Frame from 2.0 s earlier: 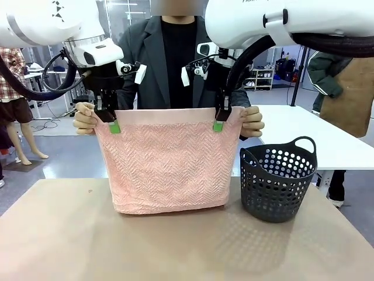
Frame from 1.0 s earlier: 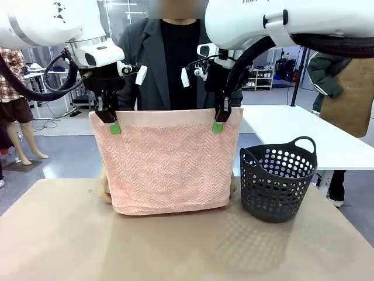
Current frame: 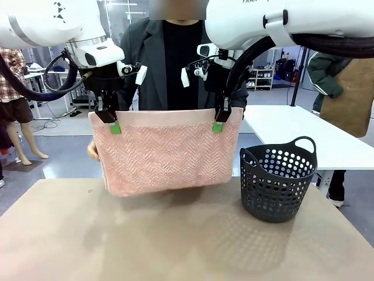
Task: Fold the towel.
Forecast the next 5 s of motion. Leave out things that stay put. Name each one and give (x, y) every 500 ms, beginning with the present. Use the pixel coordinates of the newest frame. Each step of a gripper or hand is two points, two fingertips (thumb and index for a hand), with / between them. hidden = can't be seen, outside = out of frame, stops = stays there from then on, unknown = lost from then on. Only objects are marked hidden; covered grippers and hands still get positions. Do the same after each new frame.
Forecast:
pink towel: (167, 150) (167, 146) (167, 145) (167, 146) (167, 145) (168, 145) (171, 144) (170, 142) (161, 179) (159, 195) (158, 204)
hand on the left: (102, 146)/(99, 157) (99, 118)/(96, 125) (96, 109)/(97, 117) (94, 111)/(100, 122) (94, 111)/(102, 122) (95, 111)/(102, 121) (97, 111)/(107, 121) (97, 111)/(107, 122) (102, 167)/(97, 175) (109, 187)/(98, 192) (115, 194)/(101, 197)
hand on the right: (224, 145)/(225, 155) (232, 115)/(231, 120) (237, 107)/(235, 113) (238, 109)/(235, 119) (237, 108)/(234, 118) (237, 109)/(233, 119) (237, 109)/(235, 118) (237, 109)/(234, 117) (219, 159)/(224, 168) (209, 182)/(219, 190) (203, 196)/(216, 203)
robot's left gripper: (118, 132)/(118, 132) (118, 132)/(118, 131) (118, 132)/(118, 131) (118, 132)/(118, 131) (118, 132)/(118, 131) (114, 134)/(120, 123) (114, 120)/(119, 108) (77, 84)/(76, 73) (20, 89)/(12, 82) (20, 91)/(11, 83) (16, 91)/(6, 83)
robot's right gripper: (216, 130)/(216, 131) (216, 130)/(216, 131) (216, 130)/(216, 131) (216, 130)/(216, 131) (216, 130)/(216, 131) (216, 122)/(217, 134) (221, 109)/(222, 123) (261, 79)/(259, 88) (320, 92)/(314, 96) (330, 98)/(321, 103) (329, 99)/(321, 104)

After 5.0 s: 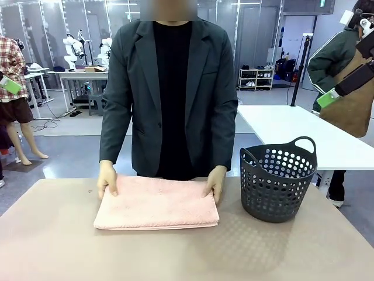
pink towel: (158, 204) (166, 203) (182, 200) (181, 206) (178, 223) stops
black perforated basket: (276, 181) (276, 181) (276, 181) (276, 181) (276, 181) (276, 181) (276, 181) (275, 180) (264, 140) (270, 124) (282, 116)
hand on the left: (115, 194)/(101, 197) (146, 166)/(139, 173) (197, 182)/(198, 192) (176, 160)/(178, 168) (131, 168)/(129, 172) (134, 178)/(129, 184) (129, 178)/(124, 186) (143, 178)/(137, 186) (188, 174)/(184, 180) (209, 170)/(209, 174) (222, 167)/(226, 168)
hand on the right: (203, 196)/(216, 203) (195, 195)/(209, 200) (204, 188)/(209, 198) (198, 200)/(209, 207) (201, 213)/(212, 219) (220, 186)/(222, 192) (235, 161)/(242, 161) (252, 153)/(259, 149) (257, 121)/(263, 121) (261, 111)/(267, 109) (265, 110)/(271, 103)

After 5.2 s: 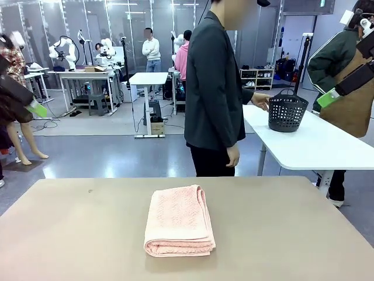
hand on the left: (227, 166)/(233, 166) (227, 165)/(234, 165) (227, 165)/(234, 165) (223, 167)/(230, 167) (200, 174)/(207, 175) (192, 174)/(199, 175) (187, 172)/(194, 173) (196, 160)/(202, 160) (197, 160)/(203, 161) (198, 161)/(204, 161) (200, 162)/(206, 162)
hand on the right: (267, 109)/(272, 101) (257, 121)/(262, 116) (248, 133)/(251, 132) (238, 143)/(240, 145) (224, 146)/(227, 147) (215, 145)/(218, 146) (207, 143)/(210, 144) outside outside outside outside
robot's left gripper: (41, 112)/(26, 111) (80, 162)/(62, 167) (107, 191)/(89, 200) (120, 193)/(102, 203) (121, 194)/(104, 205) (139, 203)/(124, 216) (147, 202)/(134, 218) (156, 203)/(145, 219) (164, 206)/(157, 217) (164, 209)/(161, 215) (165, 210)/(163, 213)

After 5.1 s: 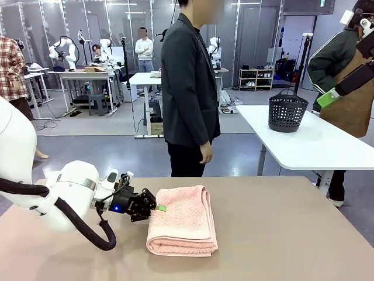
pink towel: (182, 222) (177, 220) (167, 216) (104, 200) (64, 201) (55, 208) (55, 210) stops
robot's left gripper: (165, 210)/(163, 213) (164, 210)/(163, 213) (150, 199)/(148, 201) (93, 176)/(92, 179) (51, 179)/(49, 182) (44, 194)/(42, 198) (44, 188)/(33, 205) (38, 184)/(23, 197) (38, 188)/(21, 199) stops

